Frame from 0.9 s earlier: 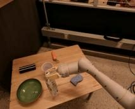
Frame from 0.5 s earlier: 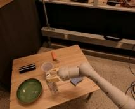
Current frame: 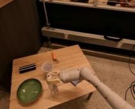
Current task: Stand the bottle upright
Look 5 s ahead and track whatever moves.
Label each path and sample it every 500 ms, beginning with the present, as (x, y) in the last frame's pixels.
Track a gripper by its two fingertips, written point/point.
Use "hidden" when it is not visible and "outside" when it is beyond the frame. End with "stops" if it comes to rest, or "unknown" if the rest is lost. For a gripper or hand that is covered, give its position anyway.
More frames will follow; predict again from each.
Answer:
clear plastic bottle: (53, 85) (53, 86) (53, 87) (53, 87) (53, 87) (53, 87) (54, 87) (54, 87) (54, 87) (55, 88) (55, 89)
robot's right gripper: (48, 78)/(48, 80) (48, 79)/(48, 80) (48, 79)/(48, 81) (48, 80)/(48, 81) (49, 79)/(49, 81) (49, 79)/(49, 81) (49, 79)/(49, 81) (49, 77)/(48, 85) (50, 74)/(51, 88) (51, 73)/(51, 87) (51, 73)/(53, 86)

